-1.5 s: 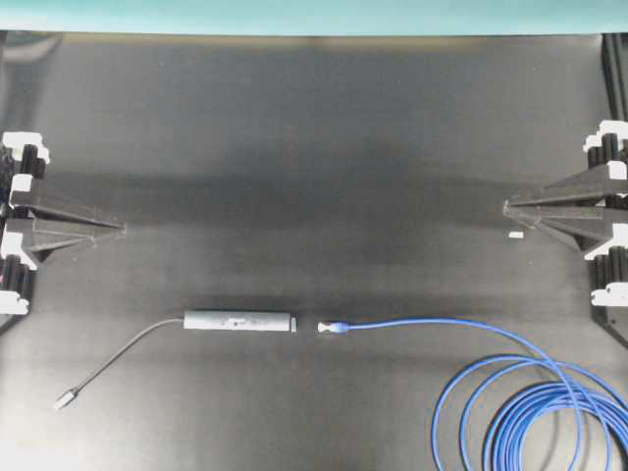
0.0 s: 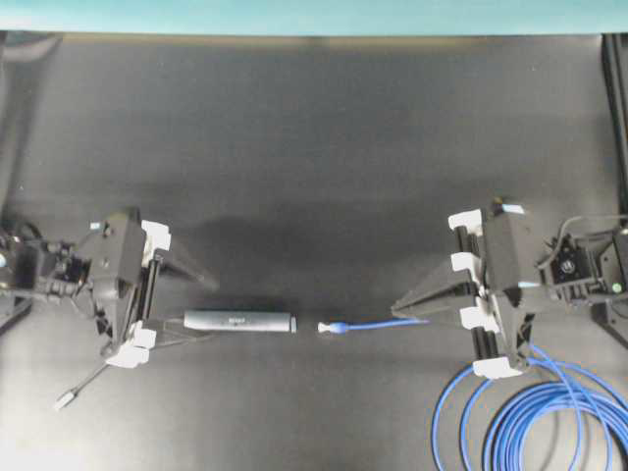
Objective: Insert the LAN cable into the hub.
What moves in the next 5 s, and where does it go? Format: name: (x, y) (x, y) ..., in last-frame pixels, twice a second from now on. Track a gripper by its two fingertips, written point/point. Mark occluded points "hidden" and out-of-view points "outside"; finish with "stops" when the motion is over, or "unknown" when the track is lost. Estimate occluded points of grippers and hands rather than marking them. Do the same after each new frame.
silver USB hub: (237, 321) (237, 321) (237, 321) (236, 321) (228, 320) (219, 319) (211, 317) (212, 316) (217, 315) (229, 312) (238, 306)
robot's left gripper: (226, 275)/(218, 333) (235, 287)/(228, 337) (249, 307)/(243, 349) (255, 309)/(254, 330) (246, 291)/(246, 314) (247, 297)/(246, 321) (233, 303)/(232, 328) (248, 299)/(246, 325) (240, 301)/(238, 326) (258, 300)/(253, 326) (266, 294)/(261, 320)
robot's right gripper: (393, 314)/(392, 304) (393, 313)/(392, 302) (393, 313)/(391, 303) (404, 334)/(398, 287) (380, 349)/(375, 297) (348, 352)/(345, 304) (335, 352)/(334, 305) (338, 350)/(337, 307) (346, 341)/(345, 324) (332, 338)/(330, 318) (318, 336)/(317, 317)

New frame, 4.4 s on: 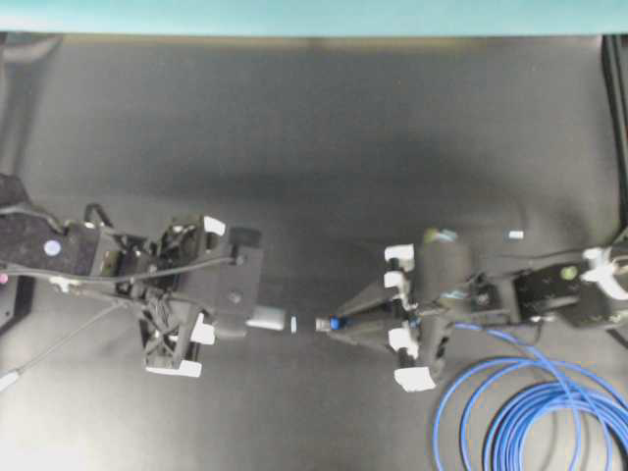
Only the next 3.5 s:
silver USB hub: (227, 313) (237, 306) (239, 306) (241, 310) (243, 313) (247, 315) (252, 315) (257, 316)
robot's left gripper: (253, 300)/(249, 326) (265, 294)/(260, 320) (266, 294)/(262, 320) (270, 296)/(266, 322) (278, 300)/(274, 326) (280, 305)/(275, 331) (290, 306)/(285, 332) (301, 308)/(297, 334)
robot's right gripper: (331, 340)/(330, 321) (322, 340)/(321, 320) (314, 328)/(313, 309) (309, 330)/(308, 310) (309, 333)/(308, 314) (307, 328)/(306, 309) stops

